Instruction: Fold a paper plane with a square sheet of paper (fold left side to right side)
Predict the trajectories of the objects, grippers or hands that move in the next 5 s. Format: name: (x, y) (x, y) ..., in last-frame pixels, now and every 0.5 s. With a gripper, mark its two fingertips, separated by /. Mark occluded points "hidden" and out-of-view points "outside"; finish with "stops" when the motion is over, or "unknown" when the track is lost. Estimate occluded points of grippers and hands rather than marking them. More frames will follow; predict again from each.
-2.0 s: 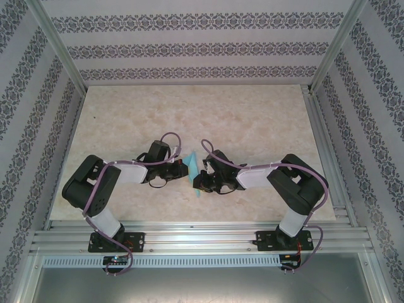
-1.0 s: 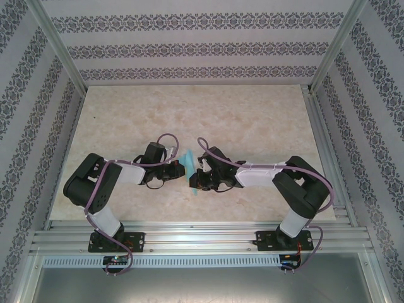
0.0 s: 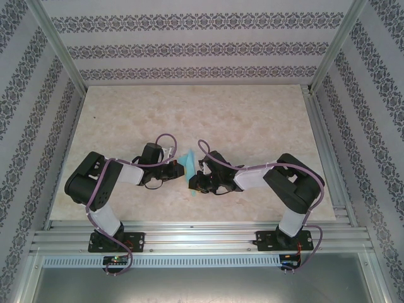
robot's right gripper: (188, 188)/(190, 189) (187, 189)/(189, 190) (189, 186)/(192, 187) (189, 185)/(194, 184) (195, 193)/(199, 192) (192, 193)/(196, 193) (194, 193)/(194, 193) (195, 193)/(195, 193) (193, 193)/(197, 192) (191, 188)/(192, 188) (185, 187)/(186, 187)

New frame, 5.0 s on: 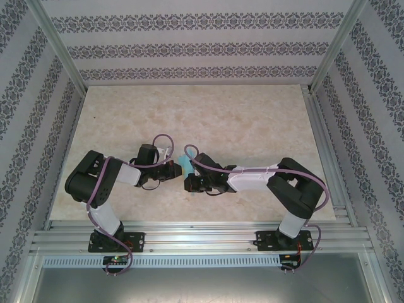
robot's right gripper: (185, 187)/(186, 187) (184, 190)/(185, 190) (190, 185)/(194, 185) (188, 190)/(197, 188) (190, 190)/(197, 188) (191, 189)/(197, 188) (186, 189)/(195, 186) (185, 186)/(192, 183) (186, 185)/(191, 183) (186, 185)/(191, 183) (185, 177)/(190, 177)

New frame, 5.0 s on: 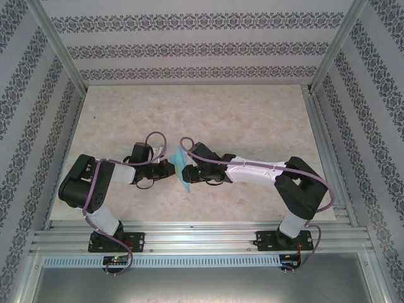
robot's left gripper: (176, 172)/(176, 172) (177, 172)/(177, 172) (176, 172)/(176, 172) (176, 172)/(176, 172) (176, 172)/(176, 172) (176, 170)/(176, 170) (164, 156)/(166, 156) (181, 167)/(181, 167) (181, 171)/(181, 171) stops
robot's right gripper: (185, 177)/(190, 176) (183, 182)/(185, 183) (180, 186)/(182, 186) (179, 188)/(181, 188) (178, 190)/(180, 190) (178, 190)/(180, 191) (178, 190)/(180, 190) (178, 190)/(180, 190) (178, 190)/(180, 190) (188, 168)/(188, 168) (183, 166)/(183, 166)

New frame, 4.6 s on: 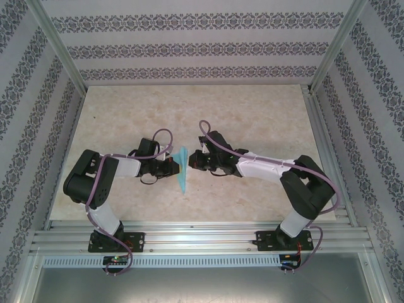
robot's right gripper: (189, 164)/(189, 164) (182, 165)/(182, 165) (183, 165)/(183, 165) (186, 163)/(186, 163) (186, 156)/(186, 156) (184, 156)/(184, 156) (190, 147)/(190, 147) (196, 138)/(197, 138) (185, 156)/(186, 156) (185, 153)/(186, 153) (190, 146)/(192, 146)

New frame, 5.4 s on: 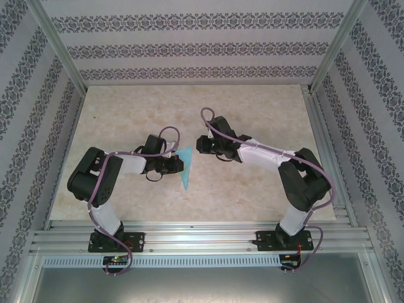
robot's left gripper: (184, 170)/(184, 170) (184, 170)/(184, 170) (184, 170)/(184, 170) (184, 170)/(184, 170) (184, 170)/(184, 170) (184, 170)/(184, 170) (184, 170)/(184, 170) (185, 170)/(185, 170) (184, 170)/(184, 170) (179, 167)/(180, 167) (183, 185)/(184, 185)
robot's right gripper: (198, 146)/(199, 146) (186, 177)/(187, 177) (184, 180)/(186, 181) (181, 191)/(183, 190) (180, 180)/(183, 180) (178, 187)/(180, 187) (177, 193)/(180, 193) (189, 163)/(191, 163) (185, 155)/(187, 156) (186, 158)/(188, 159) (186, 158)/(188, 158)

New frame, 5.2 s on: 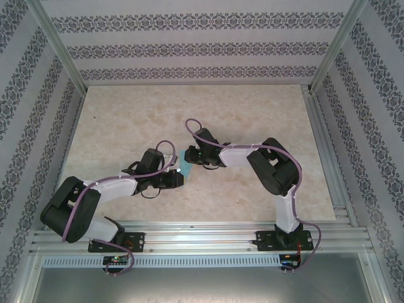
robot's right gripper: (186, 158)/(188, 158) (186, 158)/(188, 159) (188, 156)/(188, 156) (185, 175)/(185, 175) (185, 174)/(185, 174) (186, 169)/(186, 169) (186, 165)/(186, 165) (188, 158)/(189, 158) (196, 151)/(196, 151) (211, 142)/(212, 142) (198, 147)/(201, 148)

